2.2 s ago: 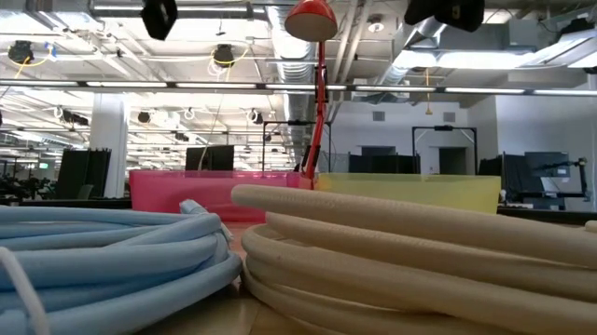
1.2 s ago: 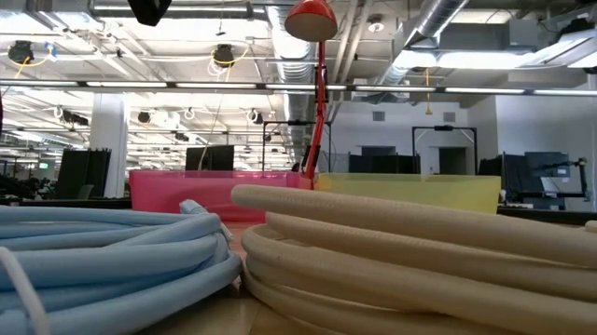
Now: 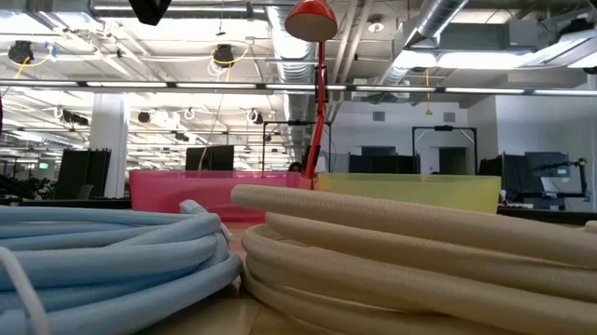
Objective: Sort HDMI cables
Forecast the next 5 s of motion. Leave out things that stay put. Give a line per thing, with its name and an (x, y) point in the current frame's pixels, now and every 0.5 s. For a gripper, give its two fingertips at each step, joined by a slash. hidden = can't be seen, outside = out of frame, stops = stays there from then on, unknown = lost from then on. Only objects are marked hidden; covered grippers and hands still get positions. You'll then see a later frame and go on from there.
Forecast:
beige coiled cable: (592, 227) (592, 227) (585, 228) (580, 170) (550, 104) (452, 42) (365, 16) (330, 15) (318, 17) (306, 18) (278, 23)
robot's right gripper: outside outside outside outside outside (484, 49)/(485, 49) (376, 26)/(376, 26) (350, 22)/(351, 23) (337, 12)/(337, 13) (337, 14)/(337, 15) (299, 50)/(299, 50)

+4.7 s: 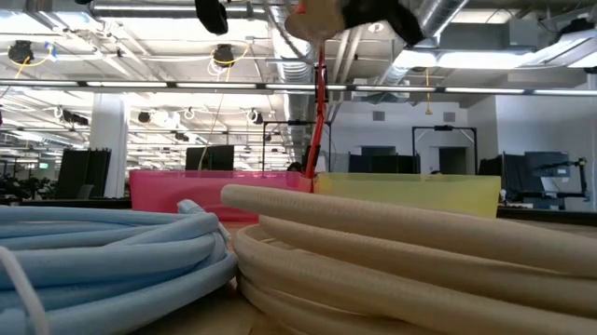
beige coiled cable: (302, 19) (276, 22) (276, 15) (275, 8) (260, 25) (242, 72) (221, 109) (211, 145) (213, 161) (218, 171) (221, 183)
robot's left gripper: outside outside outside outside outside (258, 41)/(258, 40) (246, 86)/(246, 85) (233, 126)/(234, 126) (234, 160)/(235, 160) (239, 157)/(245, 152) (249, 119)/(255, 109)
robot's right gripper: (325, 33)/(325, 33) (295, 46)/(295, 46) (293, 35)/(295, 37) outside outside outside outside outside stops

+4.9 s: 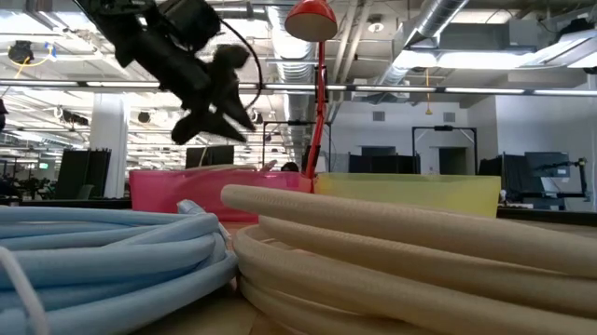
robot's left gripper: (245, 140)/(252, 131) (235, 34)/(237, 21) outside outside outside outside outside outside outside outside outside
robot's right gripper: outside outside outside outside outside outside outside outside outside (441, 85)/(468, 100) (508, 181)/(548, 189)

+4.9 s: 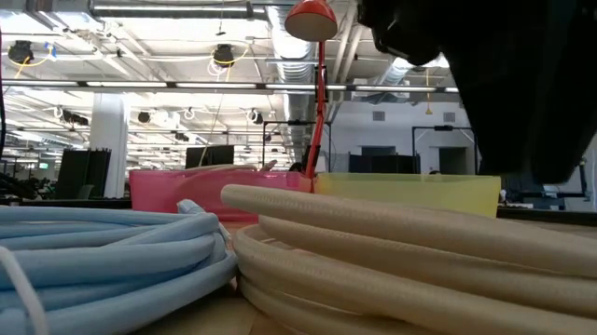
beige coiled cable: (423, 269) (423, 269) (423, 269) (425, 231) (410, 238) (410, 56) (312, 12) (298, 5) (291, 6) (291, 3) hidden
light blue coiled cable: (99, 265) (99, 265) (99, 265) (98, 265) (84, 265) stops
robot's right gripper: (507, 173)/(547, 183) (501, 235)/(534, 235) (500, 232)/(522, 232) (492, 262)/(512, 261) (498, 251)/(499, 251) (426, 93)/(426, 93) (334, 21)/(334, 21) outside outside outside outside

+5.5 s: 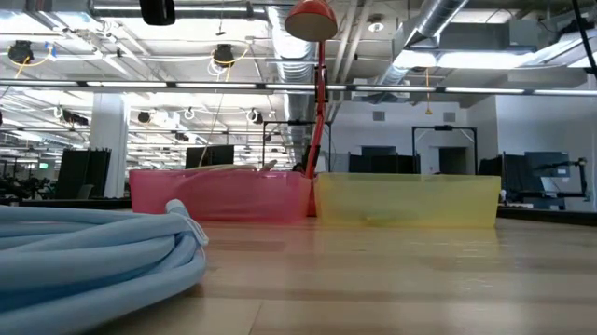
beige coiled cable: hidden hidden (289, 7) (280, 50) (277, 109) (279, 149) (288, 161) (298, 166) stops
robot's left gripper: outside outside outside outside (261, 76)/(261, 75) (265, 119)/(265, 119) (258, 124)/(263, 117) (241, 51)/(242, 36) outside outside (81, 38)/(80, 38)

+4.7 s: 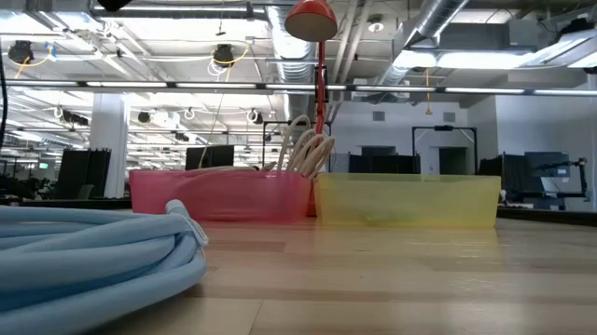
beige coiled cable: hidden hidden hidden hidden hidden (32, 144) (135, 35) (221, 50) (250, 99) (260, 136) (261, 160)
robot's left gripper: outside (76, 56)/(75, 55) (57, 111)/(19, 106) (34, 177)/outside (16, 224)/outside (13, 164)/(9, 164) (180, 19)/(180, 18) (213, 34)/(213, 34) (248, 95)/(248, 95) (252, 137)/(252, 137) (248, 154)/(252, 154)

